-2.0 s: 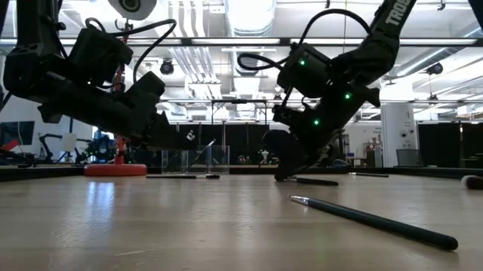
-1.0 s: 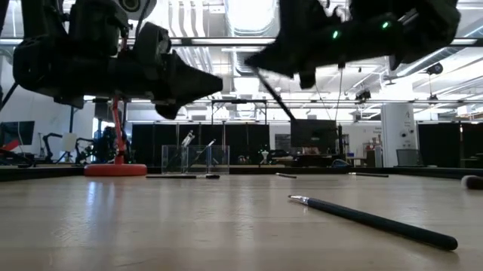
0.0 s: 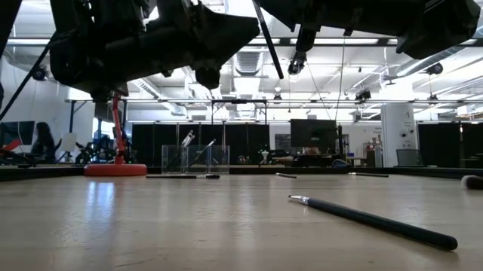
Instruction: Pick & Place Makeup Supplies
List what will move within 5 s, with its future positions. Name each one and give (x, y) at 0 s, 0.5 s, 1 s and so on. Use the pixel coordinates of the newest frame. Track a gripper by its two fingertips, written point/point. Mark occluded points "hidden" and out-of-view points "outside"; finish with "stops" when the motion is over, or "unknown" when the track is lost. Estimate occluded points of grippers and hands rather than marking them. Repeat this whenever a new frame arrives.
black makeup brush with silver ferrule: (266, 35) (253, 45) (239, 55) (213, 85) (201, 122) (201, 146) (201, 153) stops
robot's left gripper: (257, 30)/(257, 23) (276, 25)/(276, 18) (264, 44)/(264, 43) (212, 89)/(213, 89) (203, 123)/(204, 123) (200, 137)/(203, 138) (196, 137)/(200, 138) (216, 124)/(216, 124) (205, 121)/(205, 121) stops
robot's right gripper: outside outside outside/(260, 3) (297, 27)/(298, 28) (299, 31)/(299, 31) (295, 30)/(295, 30) (295, 32)/(295, 32) (298, 47)/(298, 47) (342, 98)/(342, 98) (440, 141)/(440, 141) outside

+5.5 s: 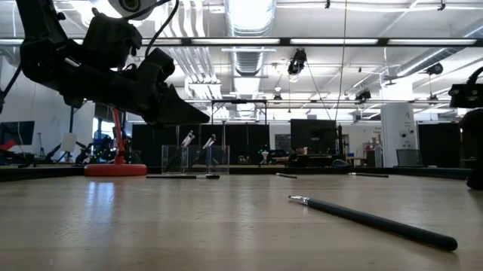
thick fluffy makeup brush: (474, 182) (467, 163) (416, 126) (343, 66) (291, 22) (267, 20) (251, 33) (237, 50) (217, 75) (198, 105) (201, 115)
robot's left gripper: (206, 120)/(206, 120) (206, 123)/(206, 123) (216, 94)/(216, 94) (246, 64)/(245, 59) (246, 26)/(244, 20) (263, 16)/(261, 8) (263, 3)/outside (255, 30)/(256, 27) (217, 76)/(218, 76) (197, 104)/(199, 104) (201, 118)/(203, 118)
robot's right gripper: (472, 192)/(481, 190) (462, 181)/(462, 181) (372, 91)/(372, 91) (296, 47)/(296, 47) outside outside outside outside (259, 36)/(264, 38) (263, 48)/(263, 48) (263, 50)/(264, 50)

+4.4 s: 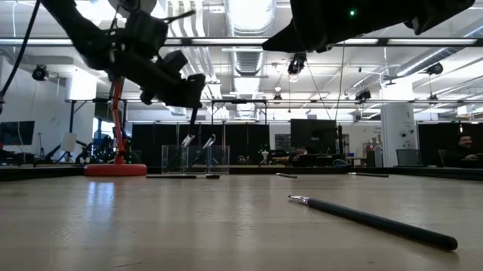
thick fluffy makeup brush: (197, 103) (202, 111) (201, 134) (201, 154) stops
thin black makeup brush: (286, 175) (286, 175) (286, 175) (286, 175) (286, 175) (286, 175) (286, 175) (286, 175) (285, 175) (288, 165) (293, 130)
robot's left gripper: (197, 105)/(199, 105) (201, 111)/(203, 111) (203, 130)/(205, 130) (199, 136)/(204, 137) (209, 115)/(210, 115) (198, 104)/(198, 104) (194, 114)/(194, 114) stops
robot's right gripper: (263, 48)/(263, 48) (263, 49)/(263, 49) (264, 51)/(264, 51) (264, 52)/(264, 52) (272, 62)/(272, 62) (289, 109)/(289, 109) (281, 152)/(286, 153) (274, 173)/(282, 173) (274, 174)/(279, 174) (285, 171)/(285, 171) (285, 130)/(285, 130)

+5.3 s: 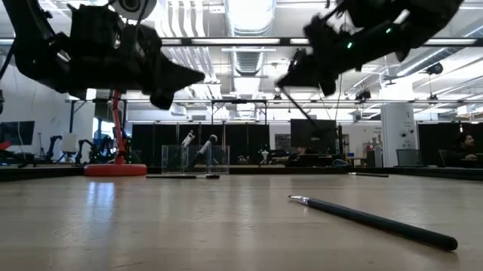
thin black makeup brush: (297, 105) (285, 58) (275, 32) (273, 31) (271, 32) (244, 56) (212, 86) (198, 108) (202, 127) (202, 141) (201, 151)
robot's left gripper: (203, 77)/(203, 77) (236, 42)/(235, 35) (265, 29)/(264, 20) (270, 8)/outside (274, 6)/(274, 4) (250, 29)/(250, 29) (214, 82)/(215, 82) (198, 103)/(199, 103) (202, 124)/(202, 124) (200, 132)/(201, 132) (200, 132)/(204, 132)
robot's right gripper: (277, 85)/(277, 85) (269, 19)/(269, 19) outside outside outside outside outside/(272, 2) stops

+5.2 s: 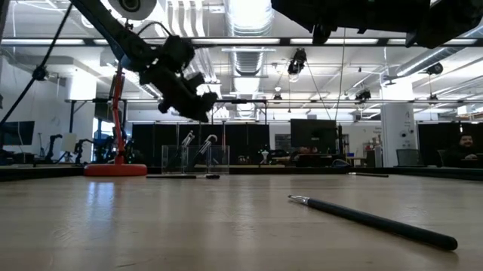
long makeup brush with dark bristles: (183, 177) (183, 177) (183, 177) (183, 177) (183, 177) (184, 177) (185, 177) (191, 177) (194, 177) (198, 177) (200, 178)
robot's left gripper: (204, 121)/(206, 121) (199, 113)/(199, 113) (174, 110)/(174, 110) (197, 148)/(197, 148) (218, 167)/(218, 167) (213, 174)/(213, 174) (211, 172)/(213, 173) (212, 172)/(212, 175) (210, 171)/(210, 176) (212, 162)/(212, 167) (206, 174)/(205, 179)
robot's right gripper: (271, 0)/(272, 3) (271, 3)/(271, 6) (270, 12)/(270, 14) (270, 21)/(271, 23) (270, 24)/(271, 26) stops

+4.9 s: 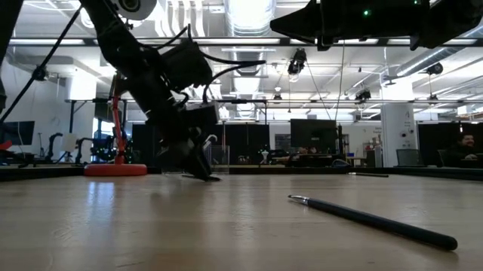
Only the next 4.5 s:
robot's left gripper: (206, 174)/(204, 178) (209, 171)/(207, 176) (215, 166)/(214, 170) (217, 168)/(217, 172) (222, 180)/(222, 183) (212, 160)/(212, 160) (203, 168)/(206, 169) (197, 179)/(201, 181) (197, 188)/(197, 188) (214, 180)/(214, 180)
robot's right gripper: (270, 25)/(271, 27) (270, 25)/(271, 27) (270, 25)/(271, 27) (270, 25)/(271, 26) (270, 24)/(271, 26) (270, 25)/(271, 26) (270, 25)/(271, 27) (270, 25)/(271, 27) (272, 34)/(273, 36) (278, 93)/(279, 94)

